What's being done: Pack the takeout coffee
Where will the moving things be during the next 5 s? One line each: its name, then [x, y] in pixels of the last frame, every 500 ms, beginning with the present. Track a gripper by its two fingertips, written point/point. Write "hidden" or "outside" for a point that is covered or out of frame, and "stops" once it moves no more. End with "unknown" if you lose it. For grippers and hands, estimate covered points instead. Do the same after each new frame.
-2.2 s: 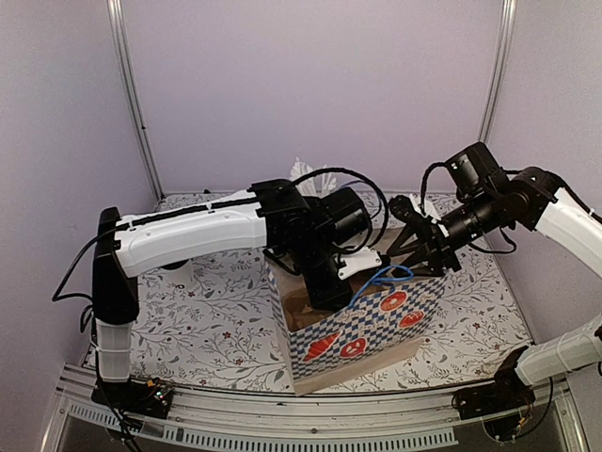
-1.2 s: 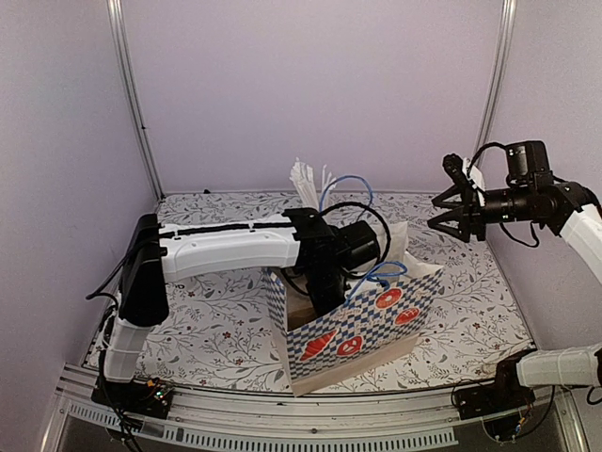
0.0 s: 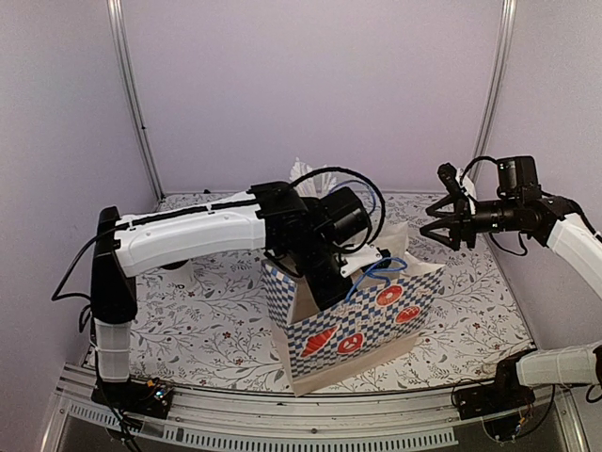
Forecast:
blue checkered paper bag: [352, 313] [352, 313] [352, 313] [352, 312] [351, 306] [345, 291] [361, 303] [374, 331] [373, 347] [368, 317] [360, 284]
robot's left gripper: [340, 295]/[350, 316] [347, 245]/[360, 270] [303, 226]/[320, 247] [296, 240]/[306, 253] [304, 241]/[304, 241] [307, 223]/[307, 223] [328, 248]/[328, 249] [338, 306]/[338, 307] [337, 327]/[337, 327] [312, 244]/[323, 267] [232, 166]/[268, 191]
robot's right gripper: [422, 231]/[428, 212] [424, 218]/[431, 200] [424, 226]/[430, 210] [423, 228]/[430, 212] [425, 229]/[433, 213] [431, 226]/[440, 212] [432, 227]/[441, 213] [430, 229]/[439, 216] [431, 232]/[440, 218] [434, 235]/[444, 220] [436, 234]/[446, 220]

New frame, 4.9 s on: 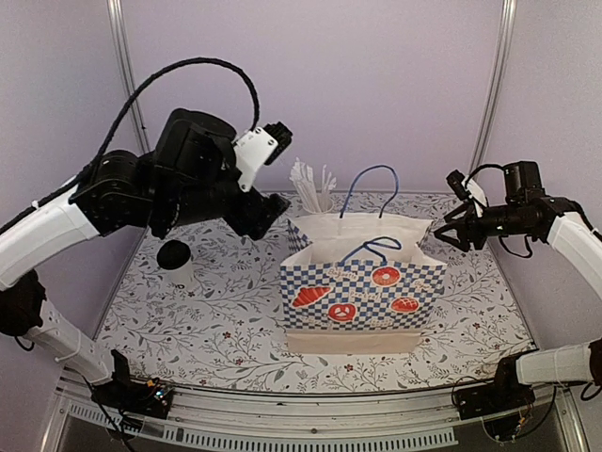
blue checkered paper bag: [360, 284] [360, 284] [360, 284] [360, 284] [360, 268] [349, 250] stops
white coffee cup with black lid: [176, 265] [176, 265] [176, 265] [176, 265] [176, 265] [176, 265] [176, 264] [178, 263] [202, 270] [261, 323] [316, 342]
robot's left gripper: [254, 174]/[287, 205] [153, 206]/[188, 210] [173, 220]/[203, 220] [180, 220]/[206, 219] [175, 221]/[205, 221] [156, 243]/[187, 242] [156, 252]/[185, 252] [159, 251]/[183, 251] [190, 248]/[215, 254] [244, 293]/[261, 318] [323, 314]/[334, 347]
robot's right gripper: [436, 234]/[446, 219] [434, 235]/[444, 220] [429, 183]/[434, 161] [395, 219]/[396, 204] [379, 207]/[379, 207] [367, 199]/[369, 191] [406, 184]/[413, 164] [432, 232]/[444, 217] [431, 227]/[443, 211] [433, 236]/[447, 220] [436, 236]/[451, 220]

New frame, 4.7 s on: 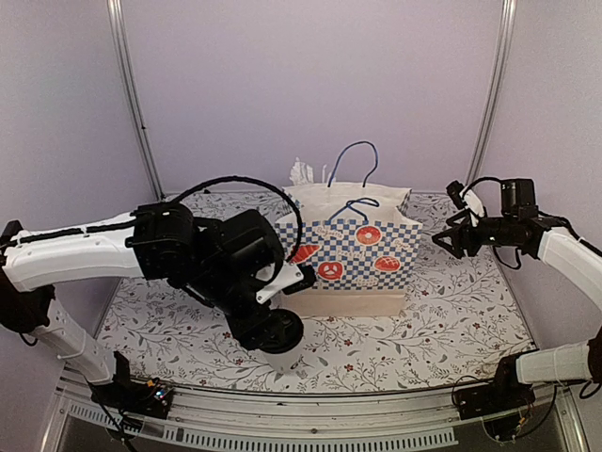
white coffee cup with black lid: [281, 341] [334, 343] [358, 348] [360, 352] [360, 352] [360, 352] [360, 352] [360, 352] [360, 352] [358, 351] [355, 351]
robot's left gripper: [266, 313]/[281, 342] [339, 314]/[348, 347] [354, 324]/[358, 357] [357, 328]/[362, 360] [357, 321]/[363, 366] [296, 206]/[308, 259] [193, 204]/[226, 210] [176, 202]/[209, 206] [175, 204]/[208, 206] [179, 205]/[211, 207] [181, 205]/[212, 207]
robot's right gripper: [434, 238]/[448, 222] [437, 236]/[452, 220] [438, 236]/[453, 219] [437, 236]/[452, 219] [438, 237]/[452, 219] [448, 210]/[457, 187] [397, 272]/[389, 240] [375, 350]/[357, 308] [374, 362]/[356, 321] [369, 360]/[355, 325] [365, 362]/[351, 327]

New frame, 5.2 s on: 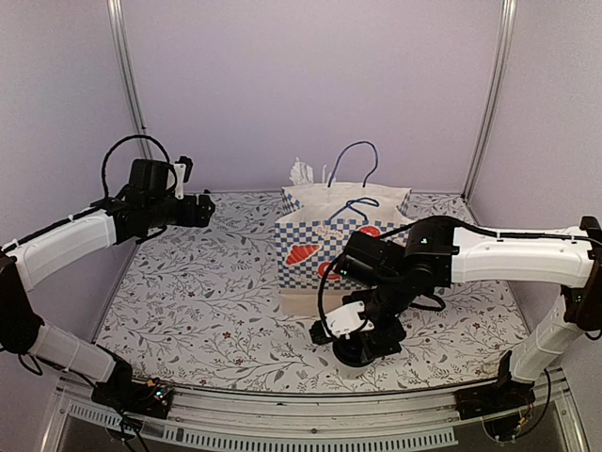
blue checkered paper bag: [346, 250] [346, 250] [346, 250] [346, 250] [348, 250] [350, 250] [351, 250] [356, 262] [354, 277] [351, 283] [355, 292]
white coffee cup with black lid: [354, 351] [353, 340] [352, 313] [392, 266] [431, 230] [442, 221] [433, 173] [417, 180] [400, 204] [379, 234] [361, 256]
robot's left gripper: [182, 205]/[213, 208] [183, 206]/[214, 208] [189, 207]/[220, 210] [208, 179]/[236, 182] [285, 138]/[304, 148] [314, 186]/[323, 194] [325, 196]/[328, 198] [335, 208]/[335, 208] [324, 223]/[325, 223] [326, 223]/[326, 223] [336, 229]/[338, 230]
robot's right gripper: [363, 361]/[349, 326] [361, 360]/[348, 329] [361, 340]/[350, 306] [414, 269]/[412, 233] [452, 237]/[459, 204] [460, 228]/[470, 198] [459, 176]/[466, 146] [438, 184]/[444, 158] [432, 202]/[433, 172] [397, 236]/[395, 202] [374, 264]/[368, 228]

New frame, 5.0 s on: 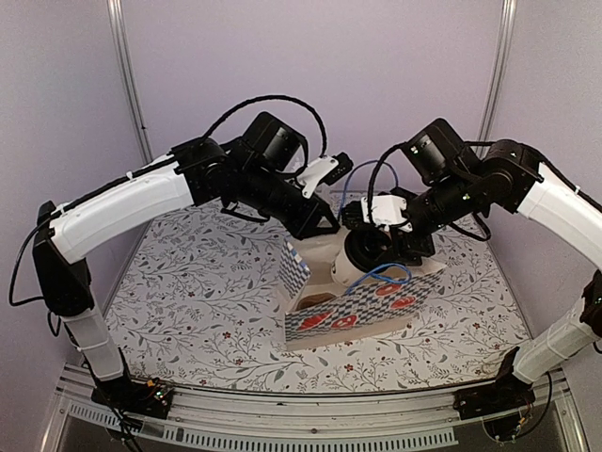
blue checkered paper bag: [356, 292] [353, 285] [358, 286] [367, 301] [369, 305] [374, 325] [374, 330] [374, 332] [373, 334] [371, 330] [369, 318]
white coffee cup with black lid: [361, 256] [374, 264] [390, 283] [407, 304] [396, 299] [394, 311] [391, 307] [388, 312] [387, 315] [385, 315] [382, 310]
brown cardboard cup carrier: [342, 310] hidden [346, 315] [356, 320] stops
robot's left gripper: [336, 229]/[338, 230] [328, 200]/[346, 214] [297, 175]/[315, 183] [324, 238]/[337, 247] [338, 248]/[349, 256] [343, 255]/[352, 262] [348, 264]/[356, 272] [350, 266]/[357, 273] [351, 272]/[358, 279] [349, 280]/[356, 286] [347, 281]/[353, 287]
robot's right gripper: [374, 264]/[368, 228] [384, 274]/[377, 237] [409, 299]/[400, 262] [425, 317]/[413, 282] [413, 314]/[401, 278] [415, 327]/[400, 294] [405, 324]/[392, 292] [404, 332]/[390, 302] [404, 334]/[389, 304] [396, 332]/[381, 303] [393, 326]/[380, 296]

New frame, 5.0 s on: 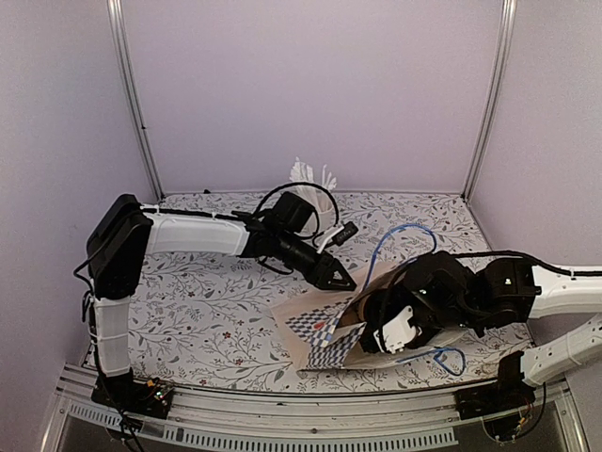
blue checkered paper bag: [369, 318] [362, 306] [356, 300] [344, 311] [342, 320] [342, 318] [343, 317] [346, 317] [346, 317] [345, 314] [342, 299]
white coffee cup with black lid: [382, 310] [374, 303] [369, 307] [364, 319] [362, 326] [362, 326] [362, 326] [364, 326] [364, 326] [364, 324] [357, 315]
brown cardboard cup carrier: [357, 322] [355, 318] [350, 321] [347, 334] hidden hidden hidden hidden [346, 341] hidden hidden
robot's left gripper: [347, 281]/[353, 287] [329, 266]/[338, 270] [319, 257]/[329, 261] [317, 256]/[327, 260] [315, 256]/[325, 260] [312, 251]/[322, 256] [307, 249]/[318, 254] [284, 227]/[296, 235] [296, 232]/[310, 248] [309, 249]/[314, 254] [301, 232]/[302, 233]
robot's right gripper: [393, 326]/[380, 296] [383, 317]/[371, 286] [377, 316]/[367, 285] [378, 326]/[365, 297] [377, 333]/[365, 305] [376, 332]/[364, 305] [374, 329]/[365, 302] [366, 321]/[355, 280] [376, 303]/[364, 256] [390, 269]/[382, 216] [442, 216]/[455, 172]

